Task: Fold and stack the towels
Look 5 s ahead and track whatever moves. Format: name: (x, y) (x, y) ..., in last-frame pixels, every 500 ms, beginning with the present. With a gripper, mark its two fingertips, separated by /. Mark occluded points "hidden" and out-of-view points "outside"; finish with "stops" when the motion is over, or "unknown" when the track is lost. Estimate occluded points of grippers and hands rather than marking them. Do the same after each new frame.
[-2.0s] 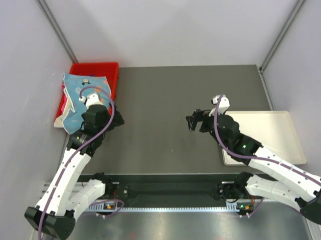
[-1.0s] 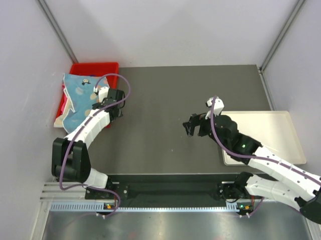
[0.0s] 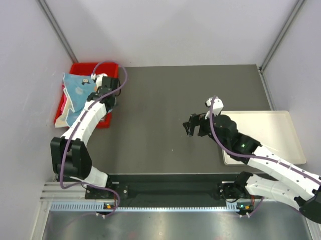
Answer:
blue polka-dot towel: (89, 98) (111, 101) (132, 118) (153, 134) (172, 149) (172, 149) (172, 148) (172, 148) (173, 148) (179, 139) (174, 121)
robot's left gripper: (109, 106)/(109, 106) (143, 102)/(143, 102) (185, 125)/(185, 125) (192, 148)/(196, 151) (128, 126)/(139, 121) (121, 138)/(130, 132) (122, 140)/(131, 134) (123, 135)/(129, 131) (128, 129)/(128, 129) (136, 104)/(136, 104) (132, 85)/(132, 85)
robot's right gripper: (184, 123)/(200, 119) (192, 114)/(210, 112) (206, 107)/(224, 109) (195, 111)/(211, 112) (157, 110)/(170, 105) (157, 121)/(167, 116) (159, 119)/(165, 117) (160, 119)/(164, 117) (162, 118)/(163, 118) (171, 98)/(171, 98) (184, 83)/(184, 83)

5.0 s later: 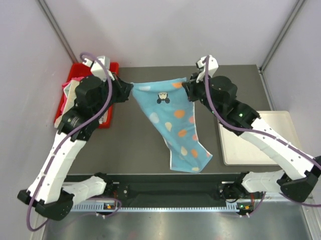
blue polka-dot towel: (173, 119) (173, 122) (173, 124) (162, 128) (167, 115) (171, 109) (172, 116) (173, 125) (173, 127) stops
robot's left gripper: (132, 85)/(132, 85) (142, 80)/(142, 80) (129, 91)/(129, 91) (122, 103)/(122, 103) (138, 76)/(138, 76) (142, 69)/(142, 69) (149, 89)/(149, 89) (149, 107)/(149, 107) (149, 110)/(149, 110) (149, 120)/(149, 120) (148, 132)/(148, 132)
robot's right gripper: (184, 83)/(184, 83) (186, 75)/(186, 75) (183, 87)/(183, 87) (186, 100)/(186, 100) (188, 70)/(188, 70) (181, 68)/(181, 68) (187, 85)/(187, 85) (189, 107)/(189, 107) (190, 111)/(190, 111) (189, 119)/(189, 119) (191, 129)/(192, 129)

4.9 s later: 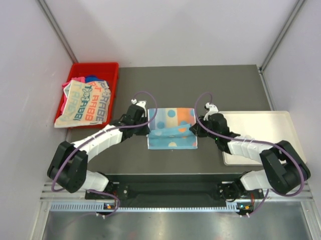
robot's left gripper: (149, 131)/(149, 131) (147, 136)/(148, 136) (147, 132)/(150, 133) (146, 124)/(150, 123) (146, 114)/(149, 113) (148, 112)/(151, 111) (150, 109)/(150, 109) (148, 107)/(149, 107) (146, 105)/(151, 104) (146, 107)/(150, 106) (145, 107)/(149, 106)
robot's right gripper: (190, 128)/(191, 128) (192, 129)/(194, 129) (193, 129)/(195, 129) (192, 122)/(196, 122) (190, 114)/(195, 115) (191, 113)/(195, 114) (194, 111)/(194, 111) (193, 104)/(193, 104) (191, 105)/(195, 105) (191, 109)/(195, 109) (191, 107)/(193, 107)

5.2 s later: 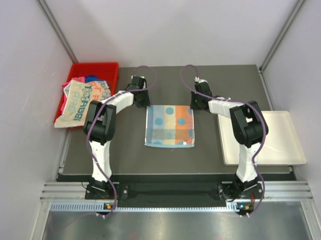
robot's left gripper: (146, 106)/(149, 106) (147, 105)/(147, 105) (148, 104)/(148, 104) (148, 100)/(148, 100) (146, 110)/(146, 110) (146, 120)/(146, 120) (146, 124)/(146, 124) (145, 127)/(145, 127) (144, 130)/(144, 130) (143, 134)/(146, 134) (143, 126)/(146, 126)
robot's right gripper: (191, 107)/(192, 107) (191, 107)/(191, 107) (191, 106)/(191, 106) (192, 98)/(192, 98) (195, 110)/(195, 110) (196, 119)/(196, 119) (197, 123)/(197, 123) (196, 130)/(196, 130) (195, 133)/(195, 133) (195, 133)/(197, 133) (194, 130)/(196, 130)

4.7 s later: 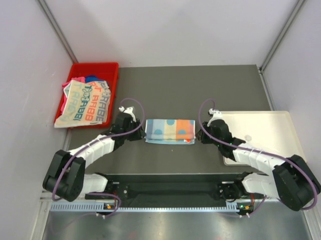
blue polka-dot towel: (171, 132) (171, 132) (171, 132) (171, 133) (171, 133) (171, 133) (171, 133) (171, 133) (175, 133) (195, 134) (226, 133)
robot's left gripper: (141, 135)/(145, 135) (150, 125)/(152, 125) (153, 140)/(155, 140) (152, 139)/(154, 139) (172, 123)/(177, 123) (191, 131)/(203, 131) (187, 133)/(197, 132) (188, 132)/(191, 132) (189, 133)/(189, 133) (211, 132)/(211, 132) (245, 127)/(245, 127)
robot's right gripper: (196, 134)/(198, 134) (190, 128)/(192, 128) (192, 140)/(194, 140) (193, 139)/(194, 139) (201, 119)/(208, 120) (229, 111)/(238, 113) (233, 114)/(242, 115) (231, 116)/(241, 117) (232, 116)/(242, 116) (237, 113)/(246, 113) (248, 114)/(258, 114)

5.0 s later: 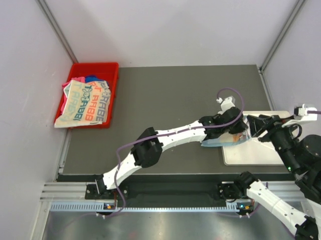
blue polka-dot towel: (226, 133) (234, 134) (240, 134) (243, 135) (246, 136) (249, 137) stops
robot's left gripper: (246, 127)/(246, 127) (257, 131)/(257, 131) (263, 128)/(263, 128) (263, 127)/(263, 127) (261, 127)/(261, 127) (260, 129)/(264, 125) (246, 132)/(251, 129) (209, 116)/(214, 114) (120, 103)/(128, 97) (96, 125)/(101, 116) (98, 127)/(102, 119)
robot's right gripper: (249, 114)/(259, 114) (257, 115)/(268, 115) (263, 117)/(274, 116) (264, 117)/(275, 117) (265, 117)/(276, 117) (264, 116)/(275, 116) (258, 113)/(269, 113) (234, 109)/(246, 109) (198, 110)/(208, 109) (191, 118)/(201, 116) (191, 119)/(200, 117)

